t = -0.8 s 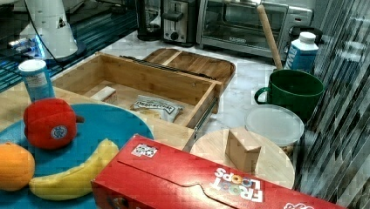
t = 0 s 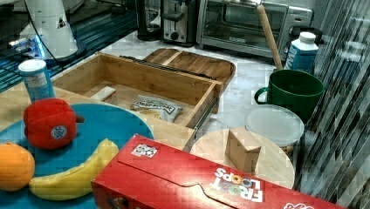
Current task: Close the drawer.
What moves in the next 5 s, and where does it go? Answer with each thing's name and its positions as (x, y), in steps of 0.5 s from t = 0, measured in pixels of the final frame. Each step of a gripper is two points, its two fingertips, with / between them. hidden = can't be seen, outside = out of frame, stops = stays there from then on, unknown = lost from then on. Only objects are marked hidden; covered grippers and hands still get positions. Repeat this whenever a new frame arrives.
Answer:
wooden drawer with black handle: (139, 96) (139, 96) (139, 96) (139, 96) (139, 96) (139, 96) (139, 96) (137, 98) (134, 100) (127, 107) (111, 125)
Deep River snack bag: (157, 109) (157, 109) (157, 109) (157, 109) (157, 109) (157, 109) (157, 109) (155, 110) (153, 113) (150, 116) hidden
small white box: (103, 96) (103, 96) (103, 96) (103, 96) (103, 96) (103, 96) (103, 96) (101, 98) (98, 100) (94, 103) hidden
black robot gripper: outside outside outside outside outside (189, 27)/(192, 25) (175, 57)/(178, 55) (168, 70)/(171, 69) (163, 73)/(167, 72) (159, 79)/(162, 78) (146, 94)/(150, 93)

